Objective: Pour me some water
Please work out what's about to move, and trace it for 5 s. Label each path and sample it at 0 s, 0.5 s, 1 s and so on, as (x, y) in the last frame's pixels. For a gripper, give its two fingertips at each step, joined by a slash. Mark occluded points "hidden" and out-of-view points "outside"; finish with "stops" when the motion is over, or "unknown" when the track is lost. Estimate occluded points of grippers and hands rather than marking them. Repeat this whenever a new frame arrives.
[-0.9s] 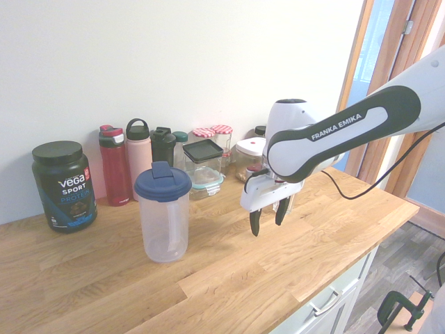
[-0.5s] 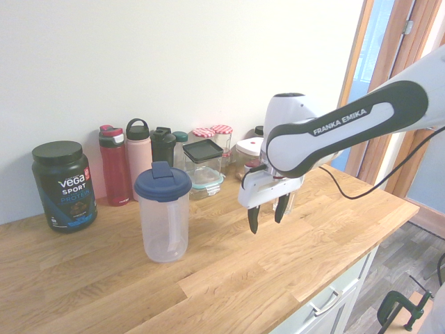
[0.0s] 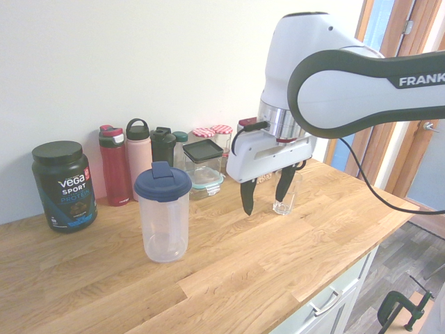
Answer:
clear plastic pitcher with blue lid: (164, 212) (164, 212) (164, 212) (163, 211) (162, 210) (162, 208) (186, 196) (231, 190) (288, 187) (345, 184) (356, 168)
robot gripper: (249, 215)/(280, 202) (189, 231)/(227, 218) (160, 232)/(198, 219) (157, 228)/(188, 218) (164, 224)/(180, 219) (171, 221)/(182, 216) (200, 204)/(212, 199) (249, 192)/(259, 188) (311, 186)/(316, 181) (372, 179)/(374, 175) (382, 159)/(380, 155)

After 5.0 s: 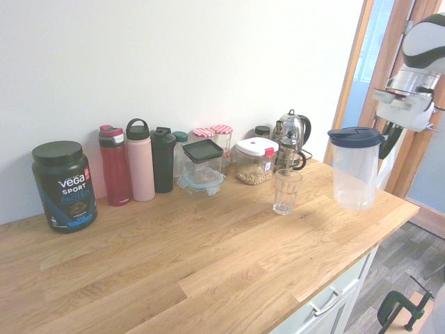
clear plastic pitcher with blue lid: (356, 168) (336, 163) (327, 172) (331, 168) (329, 168) (327, 158) (340, 152) (352, 168) (325, 177) (255, 185) (203, 198)
robot gripper: (382, 159)/(380, 155) (356, 150)/(354, 146) (343, 159)/(341, 154) (348, 155)/(345, 151) (346, 155)/(343, 150) (348, 147)/(346, 143) (364, 146)/(362, 143) (379, 165)/(378, 161) (351, 179)/(353, 175) (274, 194)/(282, 189) (215, 211)/(228, 204)

